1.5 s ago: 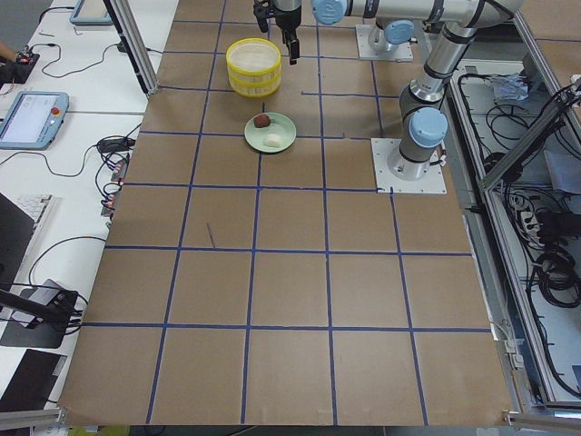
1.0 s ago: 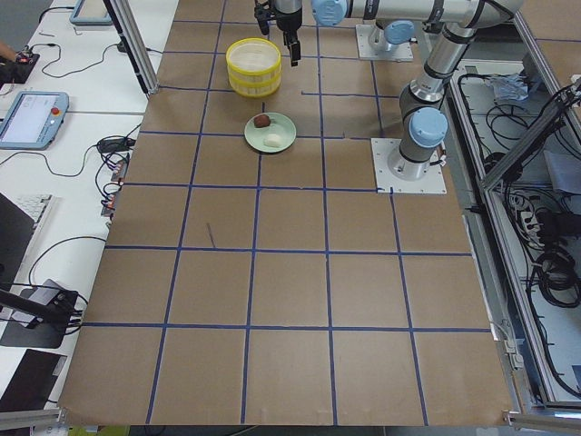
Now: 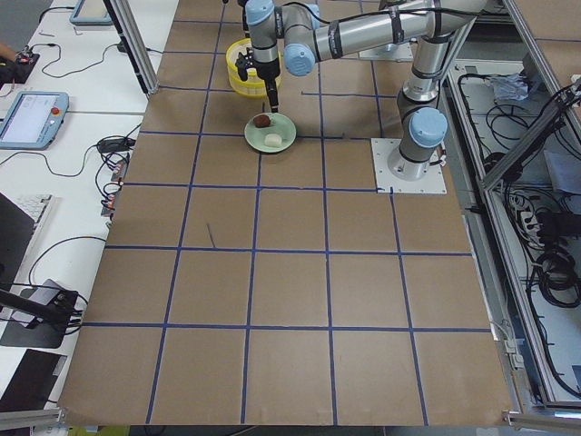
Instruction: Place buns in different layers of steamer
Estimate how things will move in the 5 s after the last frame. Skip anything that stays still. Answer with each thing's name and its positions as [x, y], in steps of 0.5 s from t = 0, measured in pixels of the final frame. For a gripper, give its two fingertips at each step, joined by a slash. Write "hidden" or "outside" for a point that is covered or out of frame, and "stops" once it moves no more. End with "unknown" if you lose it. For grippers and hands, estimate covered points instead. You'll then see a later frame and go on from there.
white bun: [272, 140] [272, 140] [272, 140] [272, 140] [265, 116] [257, 91] [252, 73] [252, 71] [253, 68] [250, 66] [244, 64]
yellow steamer layer: [253, 61] [252, 60] [251, 59] [251, 58] [252, 41] [254, 25] [255, 13] stops
right gripper: [275, 113]/[274, 105] [274, 123]/[273, 116] [273, 134]/[272, 127] [271, 144]/[271, 137] [263, 119]/[266, 113] [255, 94]/[260, 88] [250, 75]/[256, 69] [253, 73]/[257, 67] stops

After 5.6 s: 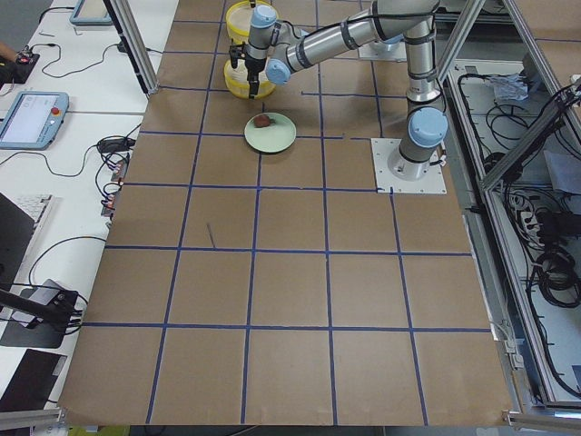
brown bun: [261, 121] [261, 121] [261, 121] [260, 118] [258, 113] [252, 85] [246, 54] [246, 49] [243, 60] [241, 68] [241, 68]
yellow steamer layer: [251, 22] [249, 37] [249, 51] [250, 59] stops
right gripper: [251, 98]/[255, 92] [249, 114]/[253, 108] [255, 123]/[258, 116] [258, 123]/[261, 116] [255, 118]/[260, 110] [249, 90]/[255, 84] [241, 60]/[251, 54] [244, 53]/[251, 50] [245, 55]/[251, 51] [243, 61]/[249, 56] [258, 68]/[262, 63]
left gripper: [253, 6]/[252, 2] [253, 21]/[252, 16] [254, 34]/[253, 29] [254, 39]/[254, 34] [255, 37]/[254, 32] outside outside outside outside outside outside

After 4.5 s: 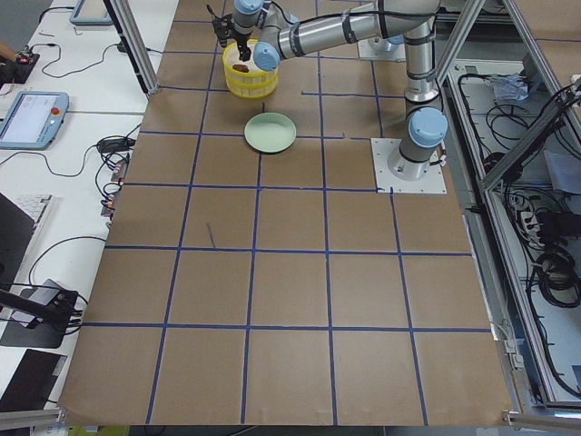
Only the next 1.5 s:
right gripper: [243, 61]/[249, 56] [258, 68]/[262, 63] [272, 75]/[275, 69] [286, 83]/[288, 75]

